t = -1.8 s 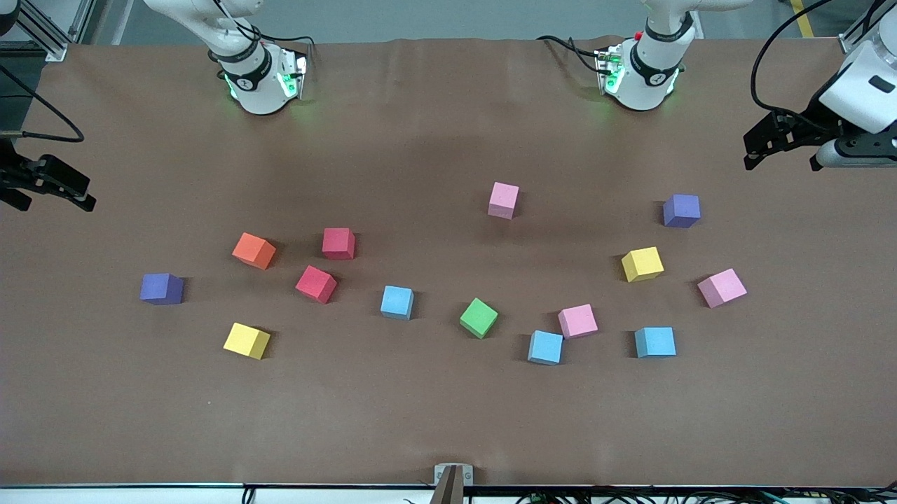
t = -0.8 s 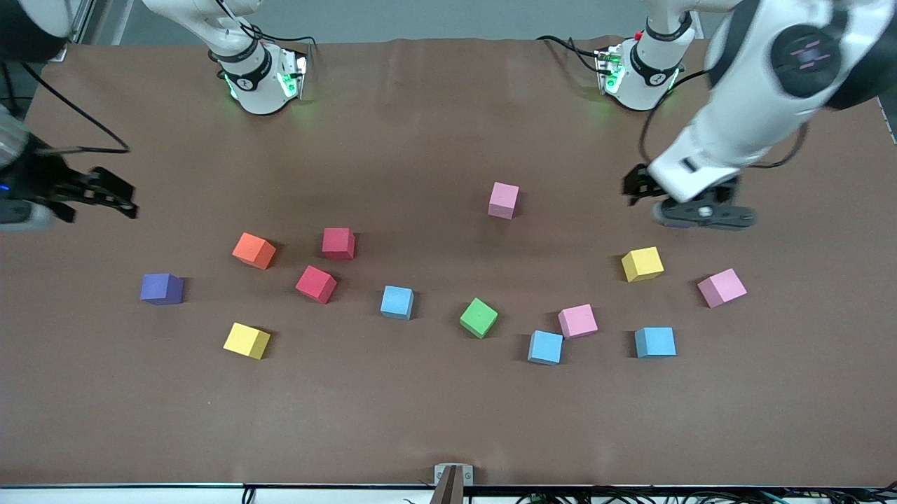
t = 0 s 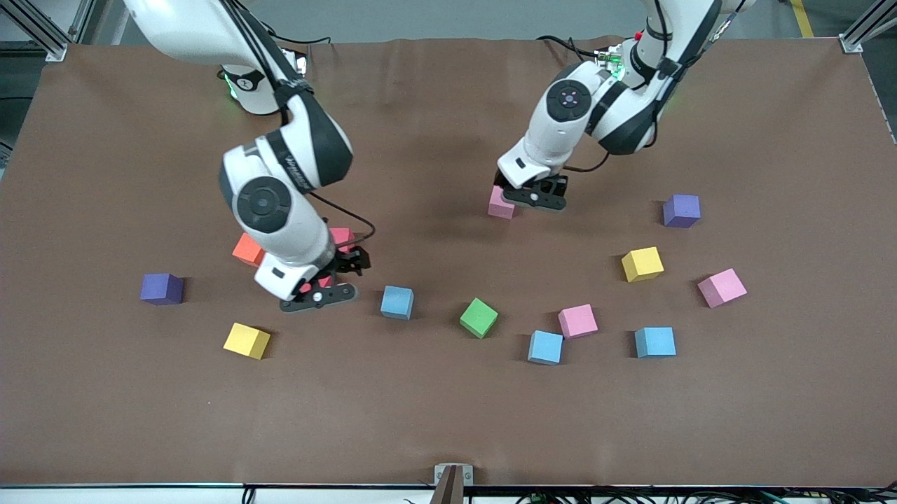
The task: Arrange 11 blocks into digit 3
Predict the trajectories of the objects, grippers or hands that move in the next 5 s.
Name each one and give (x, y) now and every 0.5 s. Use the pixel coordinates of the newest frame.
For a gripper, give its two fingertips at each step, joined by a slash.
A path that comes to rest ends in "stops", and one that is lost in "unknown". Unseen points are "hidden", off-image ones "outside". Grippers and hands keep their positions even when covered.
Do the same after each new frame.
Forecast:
pink cube: (503, 200) (502, 200) (501, 201) (479, 196) (457, 191) stops
light blue cube: (397, 302) (397, 302) (397, 302) (398, 303) (398, 305) (397, 305) (394, 307) (382, 300) (363, 294) (347, 268) (363, 239)
robot's left gripper: (505, 193)/(542, 200) (492, 185)/(526, 192) (489, 192)/(519, 197) (471, 193)/(491, 194) (440, 186)/(460, 185) (443, 190)/(463, 189) (434, 192)/(468, 193) (451, 242)/(490, 236) (478, 301)/(512, 284) (484, 327)/(509, 299) (472, 331)/(495, 304)
robot's right gripper: (315, 281)/(358, 271) (349, 294)/(390, 293) (362, 302)/(401, 302) (379, 300)/(417, 301) (378, 304)/(415, 305) (383, 305)/(410, 306) (385, 309)/(404, 310) (373, 295)/(392, 301) (347, 296)/(367, 304) (325, 268)/(342, 283) (346, 230)/(355, 249)

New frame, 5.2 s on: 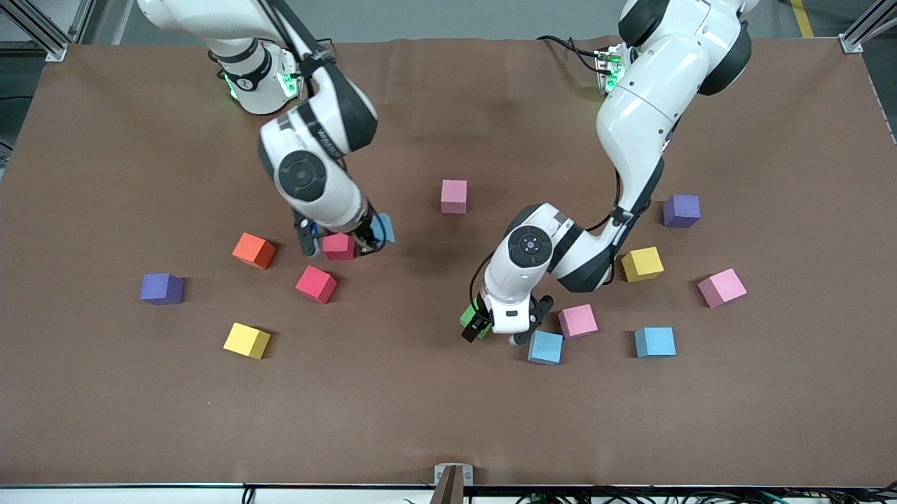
light blue cube: (380, 230) (391, 219) (406, 206) (416, 201) (421, 201) stops
green cube: (478, 319) (477, 317) (489, 270) (501, 232) (494, 212) (486, 201) (482, 200) (479, 199) stops
robot's left gripper: (471, 336)/(493, 308) (472, 327)/(483, 308) (487, 286)/(491, 265) (507, 240)/(506, 221) (494, 220)/(492, 202) (487, 212)/(484, 194) (481, 211)/(479, 193) (480, 211)/(478, 192) (478, 208)/(476, 190) stops
robot's right gripper: (367, 221)/(373, 240) (383, 210)/(384, 228) (398, 193)/(399, 211) (410, 188)/(410, 206) (416, 190)/(416, 208) (418, 189)/(418, 206) (419, 188)/(419, 205) (420, 187)/(420, 204) (422, 186)/(422, 203) (423, 185)/(423, 202) (423, 177)/(422, 209)

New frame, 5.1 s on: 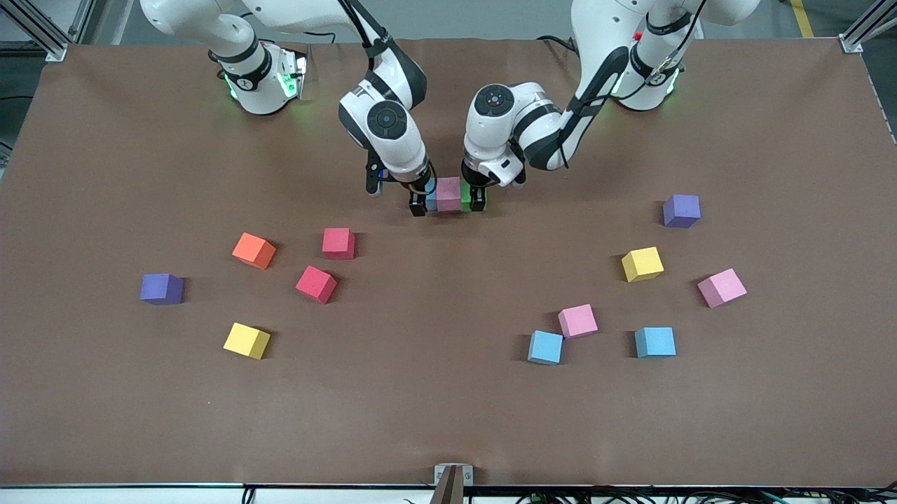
robot's left gripper: (473, 207)/(472, 187) (474, 211)/(472, 181) (479, 204)/(478, 172) (503, 223)/(510, 186) (595, 276)/(619, 237) (661, 278)/(702, 247) (749, 231)/(807, 213) (784, 174)/(847, 168) (778, 166)/(840, 160) stops
robot's right gripper: (424, 177)/(423, 209) (428, 179)/(427, 212) (415, 188)/(412, 222) (356, 230)/(363, 264) (308, 252)/(334, 279) (294, 243)/(329, 260) (324, 237)/(361, 245) (311, 245)/(348, 243) (314, 244)/(351, 241) (318, 245)/(352, 242) (326, 245)/(348, 243)

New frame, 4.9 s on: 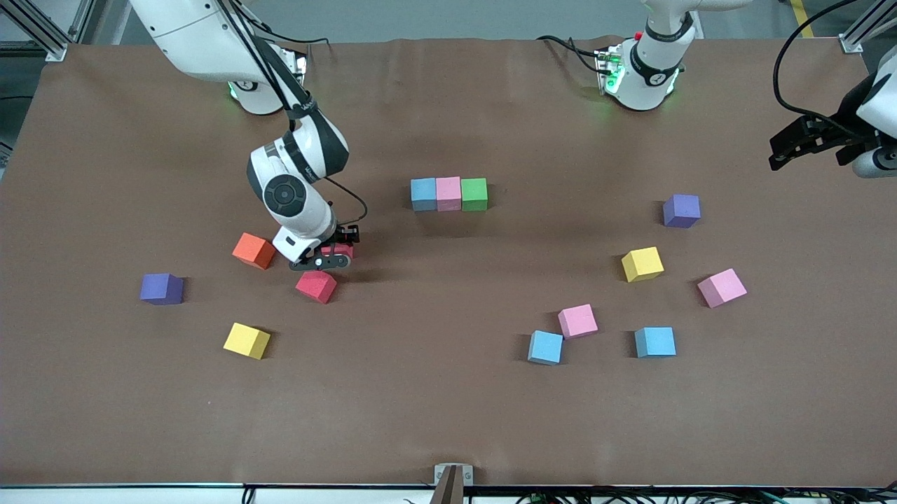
red cube: (336, 248) (344, 252) (383, 254) (410, 248) (421, 239) (421, 232) (421, 228) stops
robot's left gripper: (773, 166)/(835, 161) (773, 166)/(835, 161) (771, 166)/(833, 161) (771, 166)/(833, 161) (772, 166)/(834, 161) (775, 167)/(836, 162) (772, 170)/(834, 165) (771, 175)/(832, 170) (771, 176)/(833, 172) (767, 182)/(828, 178) (709, 241)/(764, 242)
robot's right gripper: (324, 245)/(349, 243) (329, 249)/(352, 248) (371, 254)/(394, 251) (400, 245)/(423, 242) (407, 234)/(429, 232) (407, 230)/(429, 228) (410, 226)/(432, 224) stops

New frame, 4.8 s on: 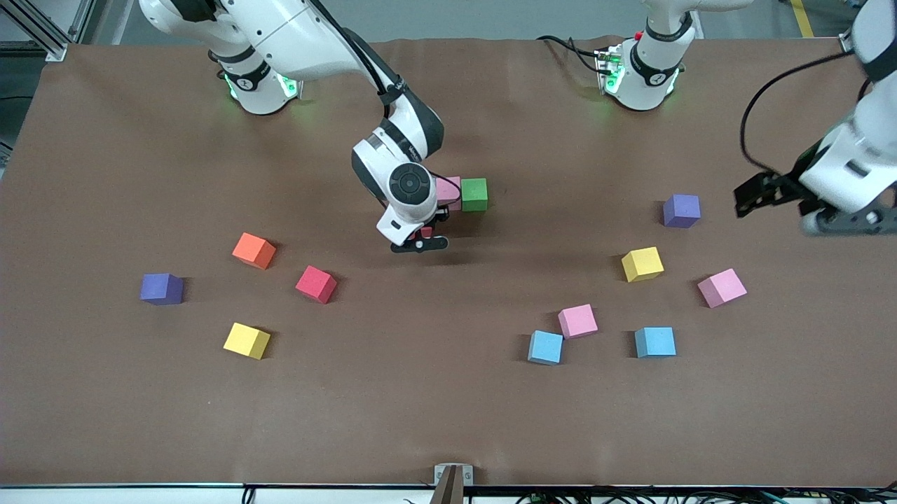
robot's left gripper: (741, 212)/(800, 210) (672, 277)/(724, 280) (653, 299)/(703, 304) (656, 301)/(706, 306) (662, 302)/(713, 306) (660, 301)/(710, 306) (669, 286)/(721, 291) (678, 277)/(732, 282) (676, 269)/(729, 274) (669, 266)/(722, 271) (668, 262)/(720, 268)
robot's right gripper: (408, 222)/(431, 220) (408, 222)/(431, 220) (409, 222)/(431, 220) (401, 218)/(436, 215) (406, 222)/(442, 221) (372, 234)/(412, 237) (303, 267)/(341, 280) (286, 286)/(321, 301) (290, 289)/(324, 304) (287, 281)/(321, 295) (294, 276)/(327, 290)

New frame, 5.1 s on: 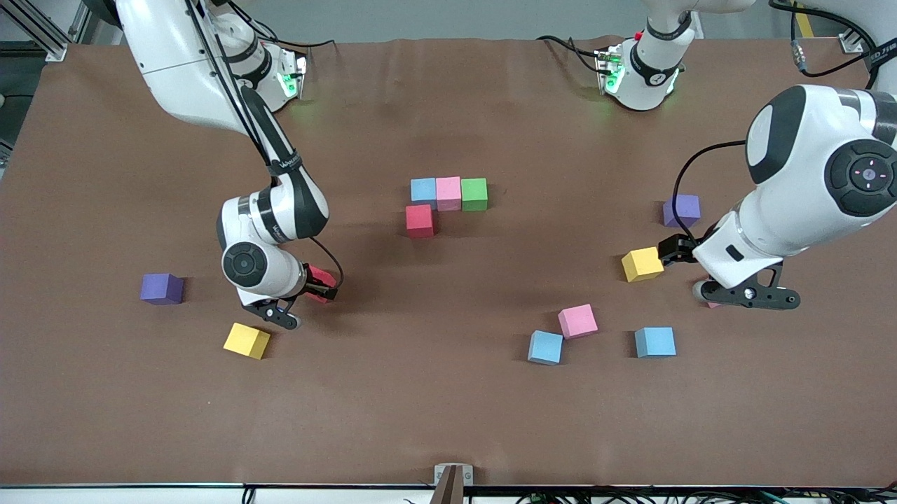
red cube: (317, 284) (316, 287) (354, 291) (404, 278) (414, 265) (416, 256) (415, 253) stops
robot's right gripper: (295, 276)/(328, 291) (303, 282)/(324, 291) (337, 291)/(359, 296) (392, 274)/(414, 275) (401, 259)/(423, 260) (404, 253)/(426, 254) (402, 252)/(423, 253) (400, 248)/(421, 249) stops

